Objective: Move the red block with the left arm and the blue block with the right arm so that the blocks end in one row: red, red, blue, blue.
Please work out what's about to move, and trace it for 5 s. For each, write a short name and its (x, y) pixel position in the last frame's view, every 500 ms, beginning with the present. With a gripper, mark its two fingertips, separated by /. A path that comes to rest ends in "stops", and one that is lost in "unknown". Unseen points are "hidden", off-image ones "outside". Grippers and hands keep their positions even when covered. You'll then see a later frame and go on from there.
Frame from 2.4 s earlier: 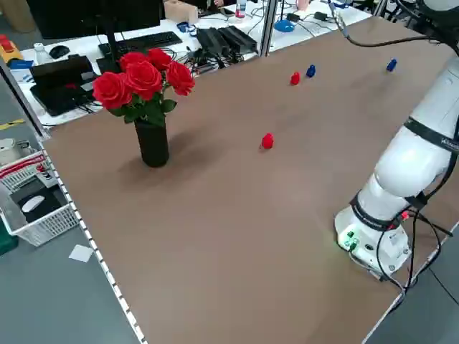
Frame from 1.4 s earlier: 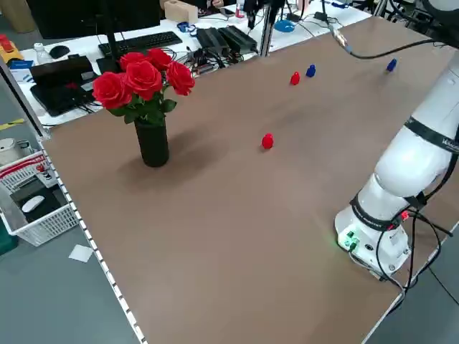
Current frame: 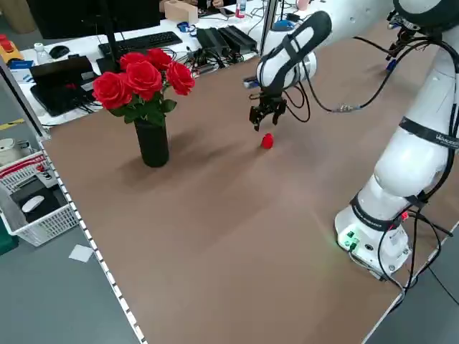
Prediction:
red block: (268, 141) (268, 141) (267, 137) (266, 129) (265, 122) (267, 111) (271, 101) (273, 95) (276, 89) (278, 87) (280, 85)
left gripper: (257, 130)/(275, 124) (262, 138)/(276, 133) (263, 136)/(275, 132) (263, 127)/(273, 125) (262, 119)/(271, 118) (265, 107)/(272, 107) (269, 97)/(276, 96) (272, 91)/(278, 90) (274, 86)/(281, 85) (276, 84)/(283, 82) (278, 81)/(285, 80)
right gripper: (388, 60)/(402, 61) (388, 63)/(398, 64) (388, 63)/(396, 64) (389, 62)/(396, 63) (390, 61)/(396, 61) (387, 60)/(393, 61) (382, 59)/(388, 60) (375, 59)/(381, 60) (368, 59)/(374, 60) (360, 59)/(366, 60) (352, 60)/(358, 61)

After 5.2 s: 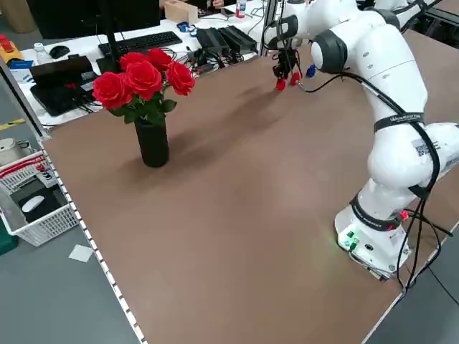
blue block: hidden hidden (337, 66) (332, 66) (329, 67) stops
left gripper: (278, 80)/(285, 79) (272, 55)/(284, 52) (266, 29)/(283, 24) outside outside outside outside outside outside outside outside
right gripper: (349, 60)/(355, 61) (342, 61)/(348, 62) (335, 62)/(341, 62) (330, 62)/(335, 63) (326, 63)/(333, 64) (324, 64)/(332, 65) outside outside outside outside outside

